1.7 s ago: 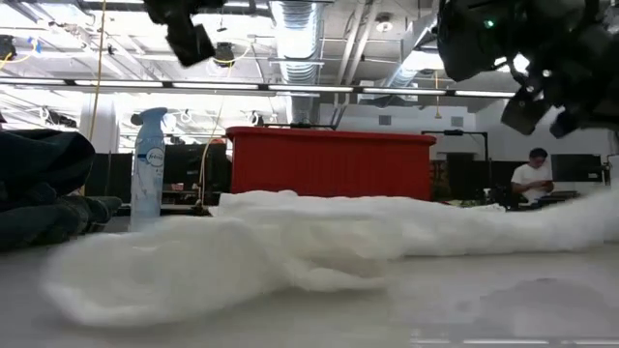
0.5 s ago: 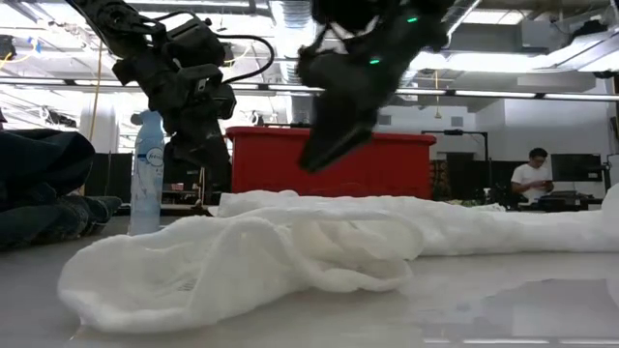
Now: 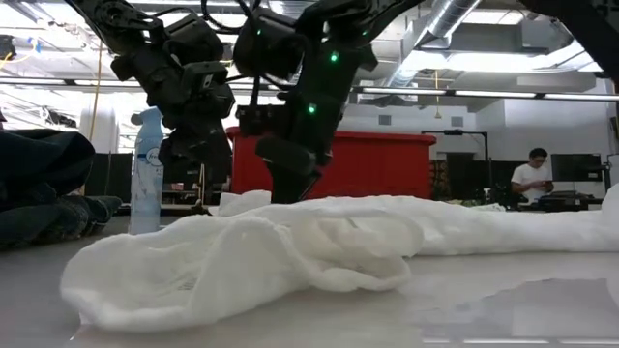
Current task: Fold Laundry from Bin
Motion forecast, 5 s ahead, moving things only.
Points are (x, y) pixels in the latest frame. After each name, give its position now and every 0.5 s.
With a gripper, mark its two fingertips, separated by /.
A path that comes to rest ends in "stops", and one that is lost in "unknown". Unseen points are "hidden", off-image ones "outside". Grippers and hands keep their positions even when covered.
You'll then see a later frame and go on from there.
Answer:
white towel: (302, 246) (329, 225) (338, 217) (333, 220) (333, 220) (322, 214) (318, 206) (343, 210) (368, 214) stops
robot's left gripper: (227, 164)/(234, 151) (227, 165)/(233, 152) (246, 157)/(255, 145) (247, 163)/(251, 161) (272, 188)/(270, 199) (281, 189)/(281, 190) (281, 115)/(281, 115) (238, 141)/(234, 139) (252, 132)/(257, 118) (262, 188)/(274, 172) (300, 210)/(318, 195)
robot's right gripper: (276, 220)/(284, 215) (319, 166)/(319, 166) (374, 198)/(375, 197) (344, 138)/(351, 142) (336, 134)/(344, 141) (342, 128)/(348, 137) (309, 106)/(312, 120) (363, 216)/(369, 218) (473, 247)/(475, 234) (402, 166)/(413, 169) (392, 153)/(403, 159)

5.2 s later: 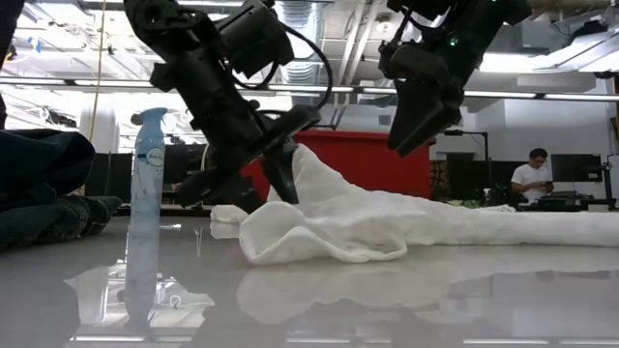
white towel: (371, 216) (371, 216) (360, 220) (300, 195) (288, 202) (307, 215) (334, 215) (332, 216) (329, 216) (324, 209) (310, 191)
robot's left gripper: (286, 218)/(305, 205) (297, 230)/(315, 218) (299, 198)/(299, 198) (269, 46)/(269, 46) (159, 92)/(166, 83) (195, 109)/(202, 104) (202, 189)/(213, 185) (212, 226)/(235, 218) (220, 223)/(223, 222) (233, 173)/(233, 173) (231, 83)/(231, 83)
robot's right gripper: (390, 149)/(401, 156) (386, 141)/(397, 151) (399, 145)/(408, 152) (422, 172)/(432, 173) (472, 220)/(479, 220) (519, 247)/(534, 239) (507, 245)/(527, 237) (494, 243)/(515, 238) (487, 242)/(509, 238) stops

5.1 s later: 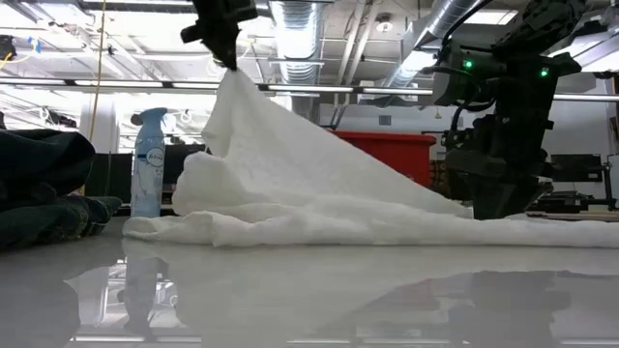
white towel: (308, 188) (329, 217) (329, 217) (329, 217) (328, 217) (326, 217) (319, 215) (300, 211) (276, 202) (267, 199) (269, 205)
robot's left gripper: (234, 74)/(234, 74) (219, 105)/(221, 106) (211, 85)/(217, 80) (171, 145)/(193, 127) (158, 187)/(193, 162) (179, 208)/(213, 185) (214, 187)/(215, 186) (170, 153)/(170, 153) (128, 124)/(128, 124) (126, 107)/(130, 104) (119, 96)/(137, 81)
robot's right gripper: (485, 241)/(507, 237) (486, 242)/(506, 237) (486, 242)/(505, 237) (480, 241)/(498, 236) (478, 240)/(495, 236) (473, 239)/(491, 236) (473, 239)/(491, 236) (480, 242)/(497, 238) (480, 242)/(496, 238) (482, 243)/(498, 239) (455, 208)/(470, 211)

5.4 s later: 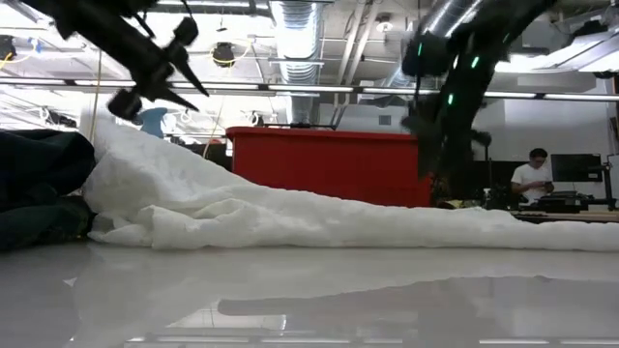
white towel: (271, 209) (271, 209) (271, 209) (285, 211) (323, 216) stops
robot's left gripper: (202, 104)/(210, 93) (234, 129)/(239, 118) (231, 142)/(237, 131) (227, 152)/(233, 142) (236, 155)/(243, 146) (246, 172)/(253, 163) (264, 180)/(270, 172) (233, 166)/(237, 161) (220, 168)/(224, 163) (226, 171)/(228, 167) (224, 202)/(226, 199)
robot's right gripper: (419, 179)/(437, 179) (413, 197)/(419, 194) (428, 226)/(426, 224) (433, 202)/(433, 202) (430, 194)/(432, 192) (402, 149)/(409, 148) (364, 89)/(355, 104) (309, 67)/(301, 85) (285, 97)/(277, 104) (268, 193)/(261, 185) (296, 251)/(289, 241)

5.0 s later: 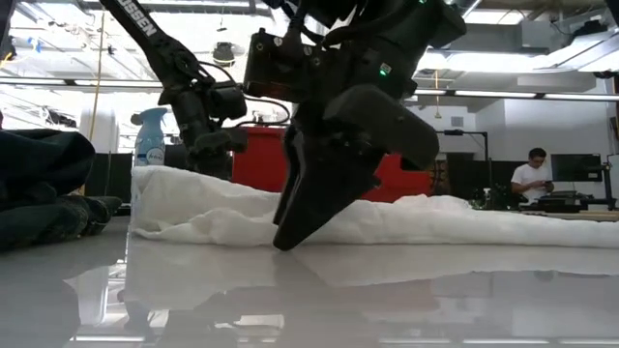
white towel: (327, 216) (317, 207) (319, 213) (328, 217) stops
robot's left gripper: (224, 202)/(226, 199) (219, 211)/(222, 209) (211, 228)/(212, 227) (210, 229)/(211, 228) (208, 227)/(209, 226) (192, 153)/(193, 152) (176, 152)/(174, 147) (171, 170)/(168, 165) stops
robot's right gripper: (296, 251)/(289, 241) (282, 188)/(282, 188) (345, 179)/(341, 180) (457, 82)/(445, 93) outside outside outside/(154, 48) (107, 149)/(140, 171) (136, 203)/(164, 212) (172, 224)/(192, 225) (184, 224)/(185, 224)

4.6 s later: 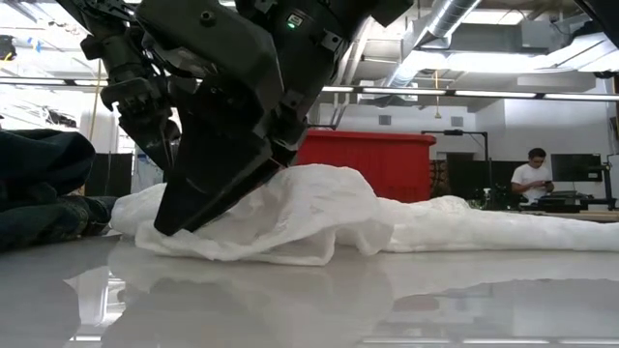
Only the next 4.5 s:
white towel: (329, 219) (327, 219) (236, 184) (242, 189) (242, 190) (242, 193) (243, 194) (247, 198) (253, 212) (252, 227)
robot's left gripper: (175, 170)/(171, 166) (175, 170)/(171, 166) (175, 170)/(171, 166) (179, 159)/(174, 152) (155, 189)/(149, 179) (187, 179)/(179, 168) (159, 222)/(149, 208) (151, 205)/(151, 204) (123, 215)/(123, 215) (118, 212)/(118, 212)
robot's right gripper: (173, 224)/(192, 225) (172, 207)/(173, 207) outside outside outside outside/(152, 7) (155, 0)/(158, 9) (172, 12)/(174, 21) outside/(190, 18) (382, 143)/(382, 144)

